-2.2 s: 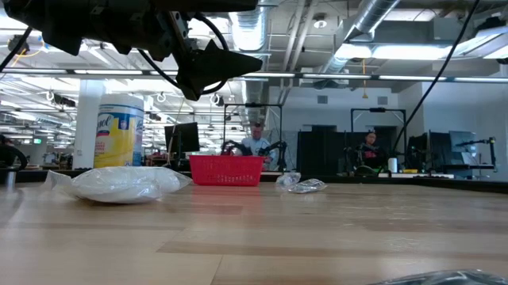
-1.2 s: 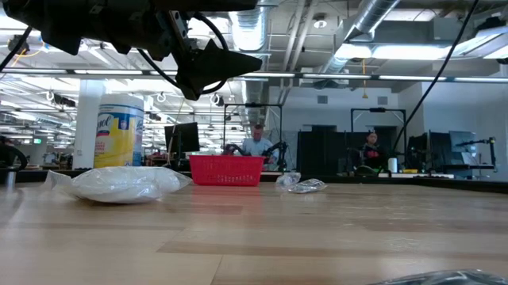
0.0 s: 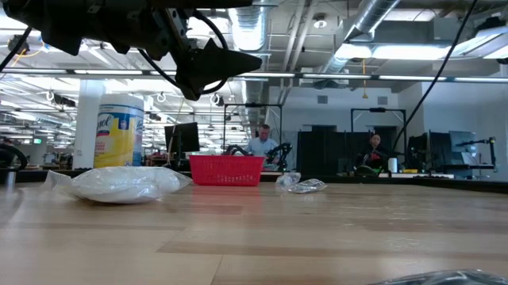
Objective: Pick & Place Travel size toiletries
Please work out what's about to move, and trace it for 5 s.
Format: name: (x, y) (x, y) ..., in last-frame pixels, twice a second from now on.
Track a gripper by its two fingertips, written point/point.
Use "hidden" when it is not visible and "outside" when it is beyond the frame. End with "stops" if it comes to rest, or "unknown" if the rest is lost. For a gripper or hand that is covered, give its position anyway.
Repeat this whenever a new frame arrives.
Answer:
robot's right gripper: outside outside outside outside outside outside outside outside outside outside outside/(506, 205)

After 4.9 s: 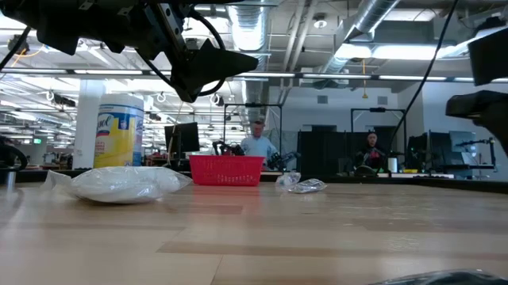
small toiletry in clear plastic wrapper: hidden hidden (496, 211) (500, 209) (500, 201) (459, 181) (371, 152) (295, 122) (247, 82) (233, 86) (233, 117)
robot's left gripper: (256, 62)/outside (256, 63)/outside (256, 63)/(245, 1) (256, 63)/(244, 1) (255, 64)/(242, 1) (215, 22)/outside (193, 39)/outside (175, 61)/(145, 6) (164, 95)/(139, 54) (174, 87)/(153, 46) (173, 78)/(148, 34)
robot's right gripper: outside outside/(477, 202) outside/(505, 209) outside outside outside/(491, 183) (386, 156)/(376, 156) (299, 127)/(296, 128) (249, 85)/(248, 85) (233, 90)/(232, 90) (227, 128)/(226, 127)

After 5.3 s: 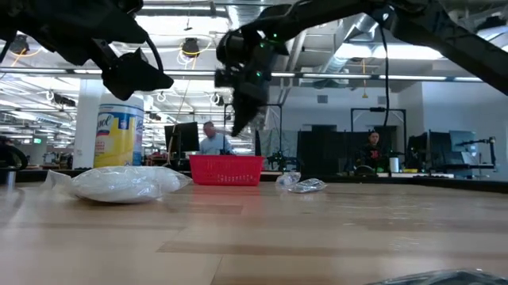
small toiletry in clear plastic wrapper: (233, 135) (226, 146) (225, 149) (228, 152) hidden hidden hidden hidden hidden hidden hidden
robot's left gripper: (172, 84)/(148, 43) (173, 81)/(150, 40) (173, 81)/(150, 40) (173, 83)/(150, 42) (173, 81)/(149, 40) (173, 82)/(149, 40) (173, 82)/(149, 40) (173, 82)/(149, 40) (170, 82)/(145, 39) (170, 81)/(143, 39) (169, 92)/(142, 53)
robot's right gripper: (233, 137)/(232, 137) (226, 146)/(226, 147) (224, 150)/(224, 150) (229, 151)/(229, 152) (236, 159)/(236, 159) (238, 158)/(238, 159) (267, 126)/(266, 129) (289, 70)/(287, 80) (273, 25)/(269, 40) outside (258, 25)/(250, 42)

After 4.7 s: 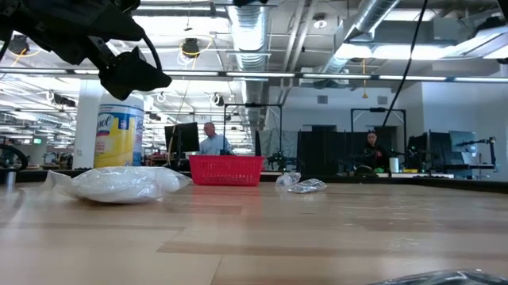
slim wrapped toiletry packet: hidden hidden hidden hidden hidden hidden hidden hidden hidden (26, 191) (67, 187)
robot's left gripper: (170, 81)/(144, 39) (180, 105)/(162, 72) (198, 86)/(185, 51) (200, 67)/(199, 64) (171, 87)/(171, 87) (68, 150)/(68, 150) outside outside outside (47, 190)/(47, 190) (114, 181)/(114, 181)
robot's right gripper: outside/(239, 5) outside/(260, 14) outside outside/(281, 8) outside/(275, 6) outside/(275, 7) outside/(275, 6) outside/(278, 12) outside/(278, 11) outside/(282, 17) (311, 32)/(307, 52)

